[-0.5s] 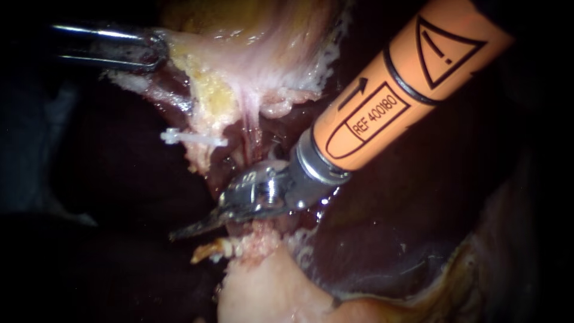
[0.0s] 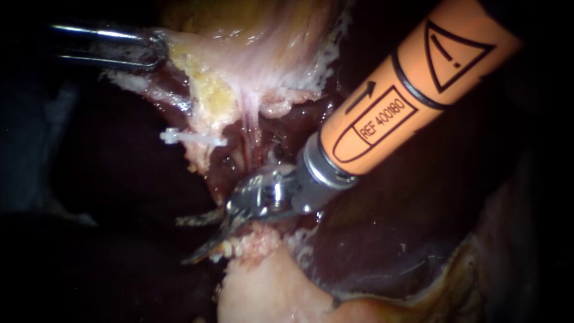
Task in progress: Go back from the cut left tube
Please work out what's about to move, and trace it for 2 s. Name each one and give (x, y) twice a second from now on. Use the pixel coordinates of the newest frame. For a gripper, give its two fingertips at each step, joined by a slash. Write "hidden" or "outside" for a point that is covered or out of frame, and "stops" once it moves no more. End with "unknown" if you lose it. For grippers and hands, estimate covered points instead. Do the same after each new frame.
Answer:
yellow-pink gallbladder: (244, 59) (244, 59) (244, 59) (251, 62) (260, 66)
left gripper: (167, 41)/(164, 61) (166, 41)/(163, 60) (165, 40)/(162, 60) (178, 48)/(175, 69) (195, 59)/(191, 80)
right gripper: (175, 222)/(182, 263) (231, 210)/(238, 259) (322, 179)/(327, 233) (368, 161)/(371, 215) (370, 160)/(371, 214)

